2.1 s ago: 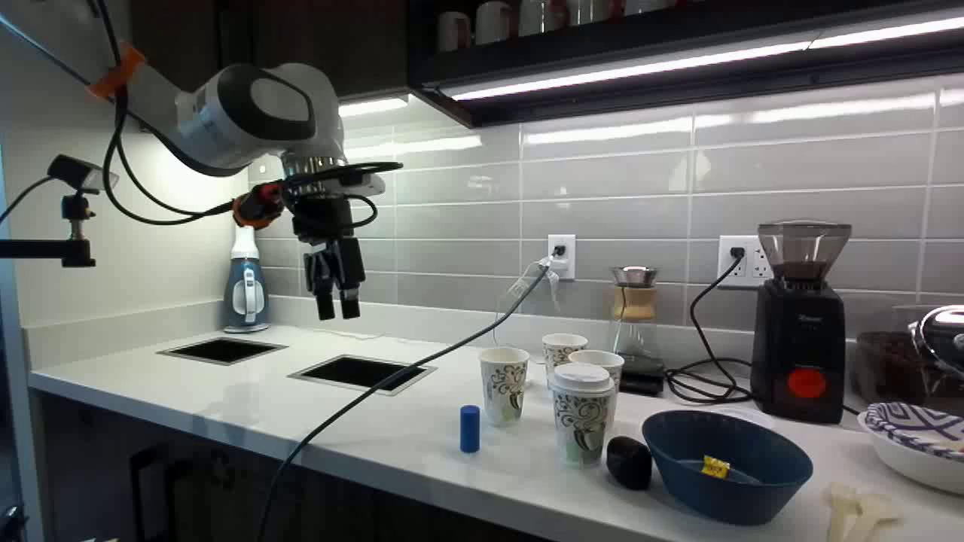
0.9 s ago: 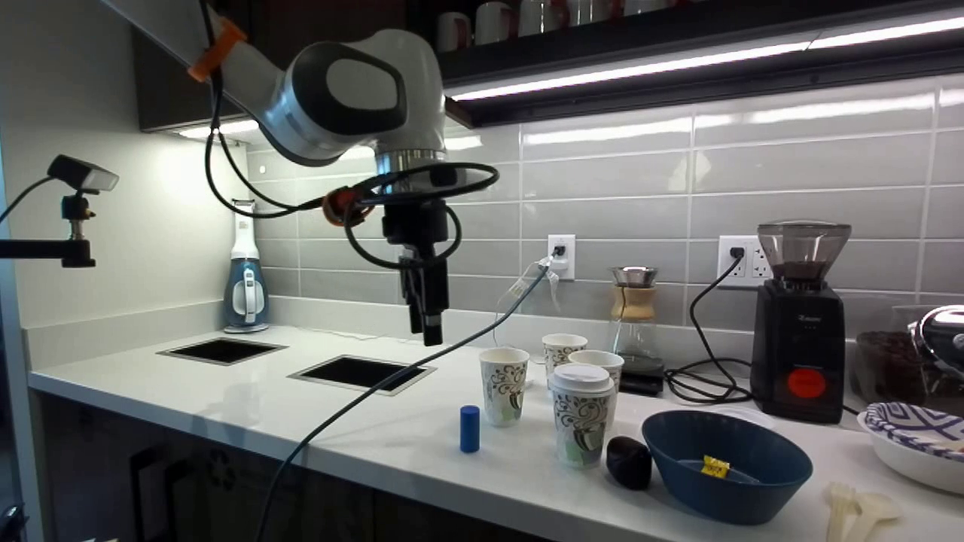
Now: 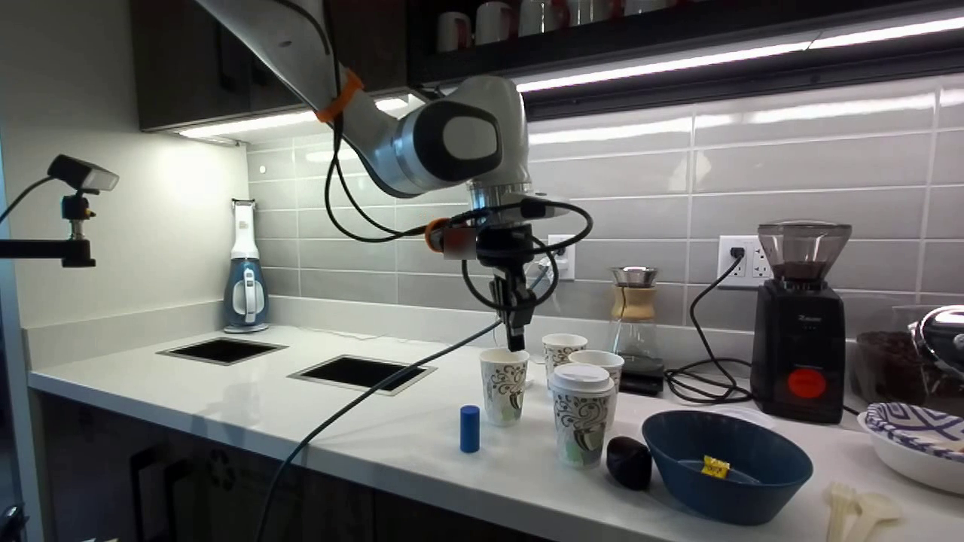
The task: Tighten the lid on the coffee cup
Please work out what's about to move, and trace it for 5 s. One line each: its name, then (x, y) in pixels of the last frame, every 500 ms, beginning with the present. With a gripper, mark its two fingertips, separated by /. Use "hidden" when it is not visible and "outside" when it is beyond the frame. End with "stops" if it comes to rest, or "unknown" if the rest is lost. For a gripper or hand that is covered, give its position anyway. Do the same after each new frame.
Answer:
gripper: (516, 348)/(515, 348) (532, 366)/(532, 365) (544, 375)/(544, 375) (546, 378)/(546, 378) (545, 378)/(545, 378) (545, 376)/(545, 376) (538, 370)/(538, 369) (540, 372)/(540, 372) (564, 384)/(563, 384) stops

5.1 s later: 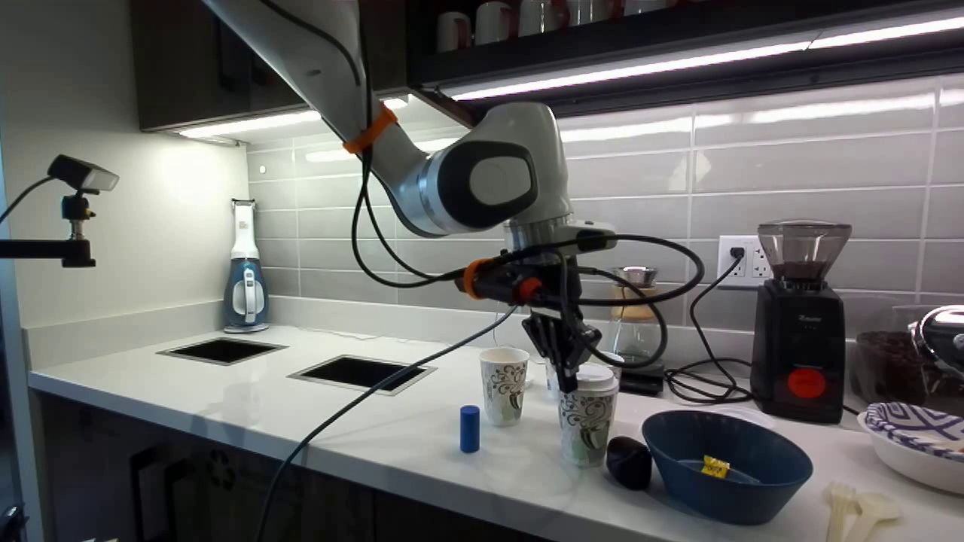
gripper: (568, 389)/(568, 389) (571, 382)/(570, 381) (580, 380)/(579, 380) (595, 379)/(594, 379) (605, 381)/(605, 381) (608, 384)/(608, 384) (608, 387)/(608, 386) (607, 384)/(606, 384) (623, 383)/(623, 383) (641, 360)/(641, 359) (631, 358)/(630, 358)

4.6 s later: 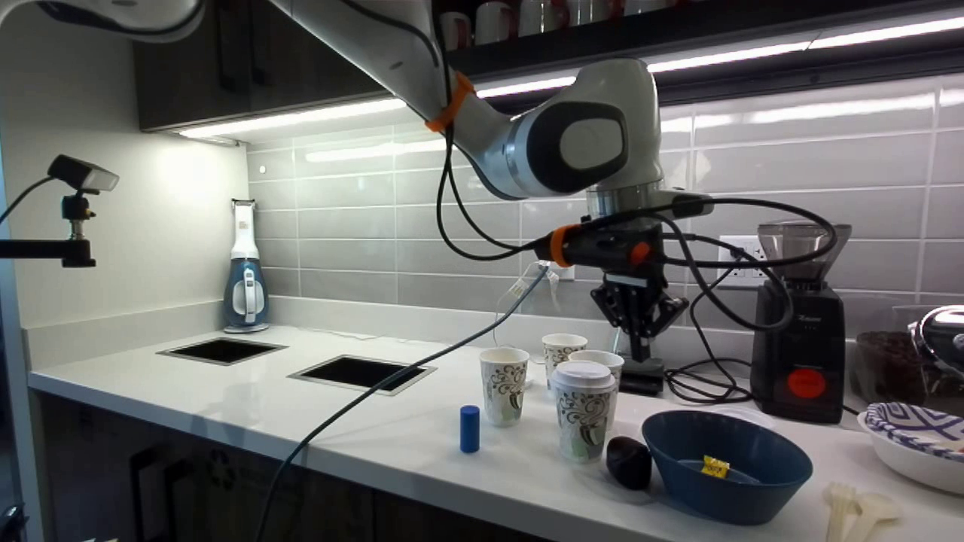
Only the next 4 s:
gripper: (641, 359)/(640, 358) (627, 357)/(626, 356) (612, 359)/(612, 359) (610, 368)/(609, 368) (608, 370)/(607, 369) (607, 369)/(607, 369) (617, 355)/(617, 355) (596, 329)/(583, 323) (573, 285)/(541, 280)

